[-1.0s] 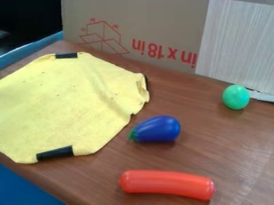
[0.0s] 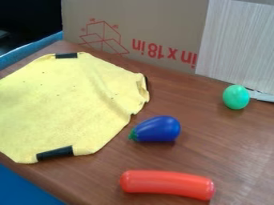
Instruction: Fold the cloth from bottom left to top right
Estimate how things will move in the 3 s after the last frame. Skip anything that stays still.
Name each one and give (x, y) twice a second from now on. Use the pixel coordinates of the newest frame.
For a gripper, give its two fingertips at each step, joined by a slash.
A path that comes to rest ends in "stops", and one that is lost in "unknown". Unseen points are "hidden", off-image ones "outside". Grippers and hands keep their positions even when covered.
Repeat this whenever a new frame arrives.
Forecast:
yellow cloth with black tape: (61, 104) (63, 105) (70, 107) (84, 105) (99, 101) (106, 98) (108, 98)
black robot gripper: outside outside outside (55, 86)/(63, 84) (106, 82)/(113, 80) (133, 83)/(140, 78) (132, 83)/(148, 73)

